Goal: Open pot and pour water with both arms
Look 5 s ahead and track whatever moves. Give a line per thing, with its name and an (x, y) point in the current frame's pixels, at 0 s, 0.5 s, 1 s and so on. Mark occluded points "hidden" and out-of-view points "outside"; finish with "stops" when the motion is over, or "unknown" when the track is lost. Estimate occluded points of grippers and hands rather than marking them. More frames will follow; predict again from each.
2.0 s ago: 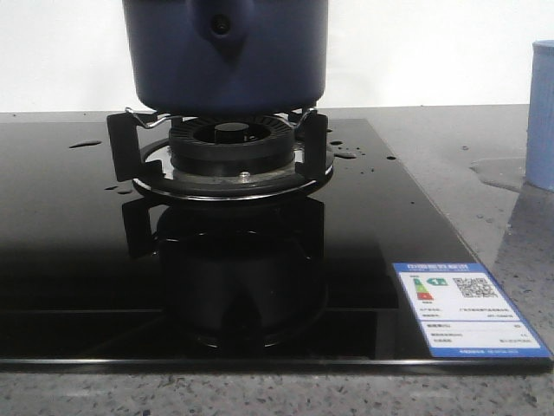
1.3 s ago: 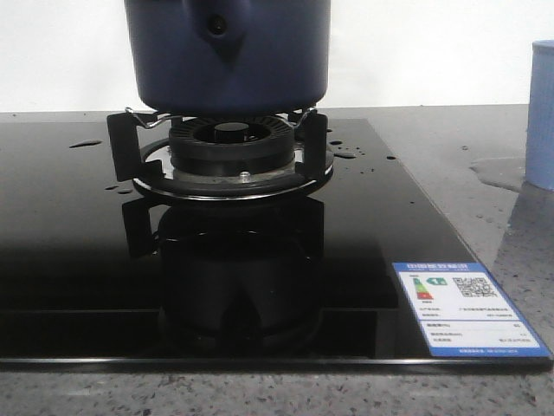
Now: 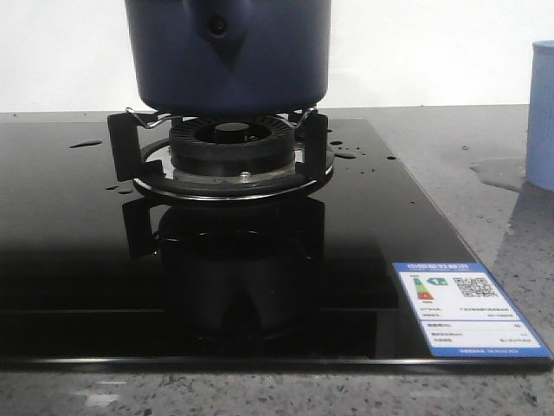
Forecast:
light blue ribbed cup: (542, 118) (542, 118) (542, 118) (542, 118) (543, 100) hidden hidden hidden hidden hidden hidden

